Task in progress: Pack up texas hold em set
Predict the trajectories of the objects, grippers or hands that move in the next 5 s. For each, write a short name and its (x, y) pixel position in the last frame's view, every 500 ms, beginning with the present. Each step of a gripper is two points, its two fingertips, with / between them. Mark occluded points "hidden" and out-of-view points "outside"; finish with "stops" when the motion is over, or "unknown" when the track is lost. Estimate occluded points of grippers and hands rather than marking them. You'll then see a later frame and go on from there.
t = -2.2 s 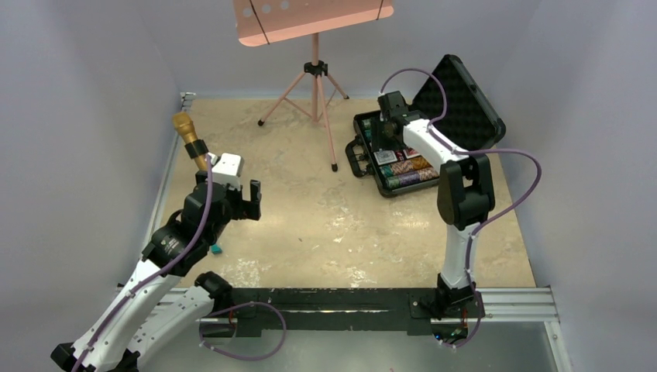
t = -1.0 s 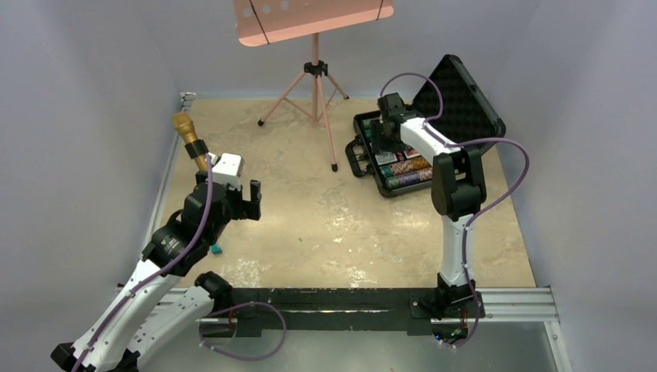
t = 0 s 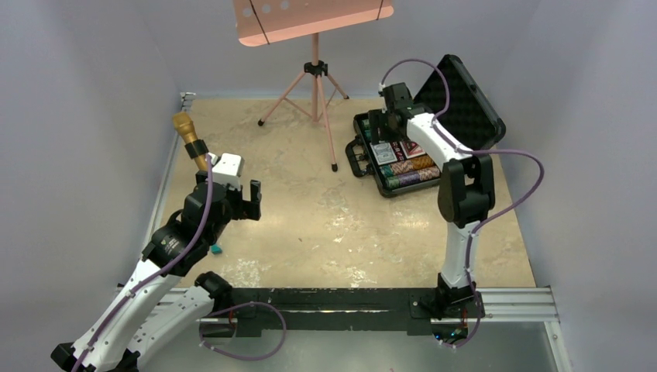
black poker set case: (429, 130) (429, 130) (429, 130) (429, 130) (426, 132) (414, 138) (402, 144) stops
robot's left gripper: (227, 188)/(260, 194) (227, 188)/(261, 195) (227, 188)/(260, 195) (227, 188)/(260, 195) (226, 188)/(260, 195) (226, 188)/(260, 195) (225, 188)/(259, 195) (226, 188)/(259, 195) (254, 186)/(281, 194) (300, 182)/(322, 188) (334, 174)/(352, 176)
robot's right gripper: (375, 141)/(396, 139) (426, 96)/(452, 95) (474, 90)/(500, 93) (468, 98)/(490, 103) (464, 98)/(485, 101) (415, 117)/(435, 117) (421, 123)/(442, 123) (409, 144)/(421, 144) (393, 148)/(401, 148) (389, 143)/(394, 142) (385, 149)/(389, 148)

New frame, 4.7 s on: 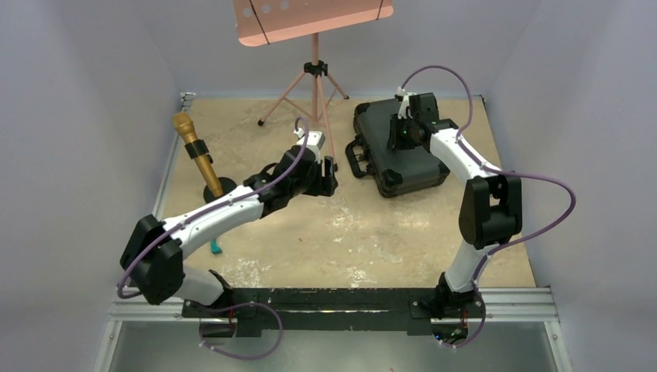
robot's left gripper: (317, 180)/(336, 183) (344, 168)/(361, 169) (356, 164)/(370, 164) (352, 166)/(363, 166) (349, 166)/(360, 165) (349, 164)/(360, 163) (353, 158)/(362, 157) (357, 156)/(364, 156) (361, 157)/(368, 157) stops
robot's right gripper: (388, 145)/(392, 145) (384, 149)/(388, 148) (382, 148)/(387, 148) (381, 147)/(385, 147) (380, 147)/(384, 147) (380, 147)/(384, 147) (377, 147)/(382, 146) stops

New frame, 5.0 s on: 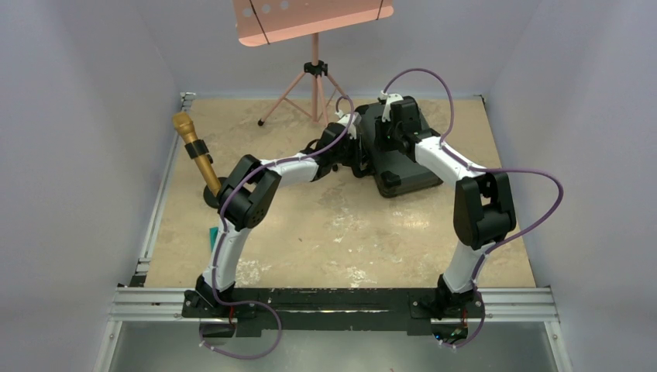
robot's left gripper: (366, 157)/(370, 158) (365, 157)/(371, 158) (368, 146)/(376, 150) (361, 143)/(370, 147) (356, 142)/(363, 144) (354, 151)/(361, 152) (358, 151)/(365, 152) (357, 154)/(364, 155) (352, 157)/(360, 157) (341, 146)/(351, 148) (302, 174)/(314, 179)
robot's right gripper: (374, 146)/(378, 145) (374, 146)/(378, 145) (373, 146)/(378, 145) (373, 146)/(378, 145) (373, 146)/(378, 145) (373, 146)/(378, 145) (373, 146)/(378, 145) (373, 146)/(377, 145) (373, 146)/(378, 145) (370, 149)/(379, 148) (374, 163)/(380, 162)

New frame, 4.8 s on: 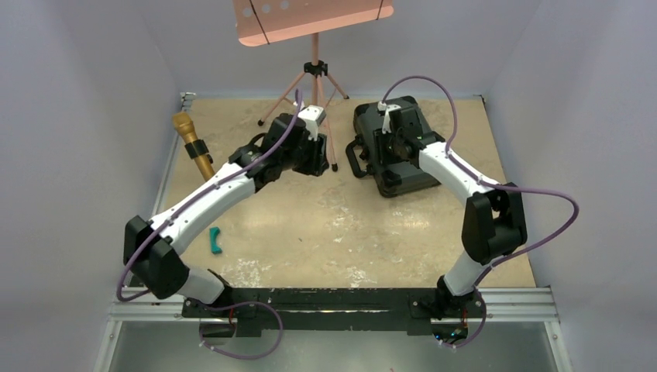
robot's left gripper: (315, 161)/(328, 165) (273, 189)/(286, 195) (263, 194)/(277, 200) stops
robot's right gripper: (375, 160)/(383, 158) (362, 168)/(365, 167) (359, 157)/(359, 157) (364, 161)/(364, 161) (362, 158)/(362, 158) (361, 147)/(361, 147) (362, 148)/(362, 148) (361, 154)/(361, 154) stops

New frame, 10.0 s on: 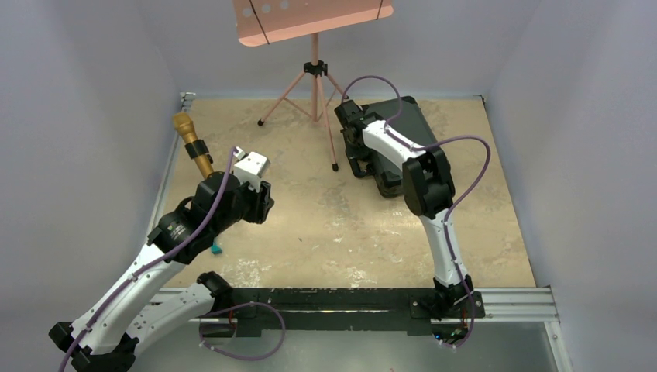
robot's left gripper: (260, 194)/(273, 201) (259, 194)/(273, 201) (259, 194)/(272, 201) (258, 194)/(271, 200) (257, 195)/(270, 201) (255, 195)/(269, 201) (255, 194)/(268, 201) (254, 194)/(269, 201) (247, 191)/(277, 203) (222, 181)/(255, 184) (204, 181)/(239, 182)
robot's right gripper: (360, 157)/(360, 157) (361, 157)/(361, 157) (361, 158)/(361, 158) (362, 158)/(362, 158) (362, 158)/(362, 158) (362, 158)/(362, 158) (365, 163)/(365, 163) (363, 163)/(364, 162) (357, 146)/(371, 144) (402, 142)/(418, 144) (417, 153)/(435, 153)

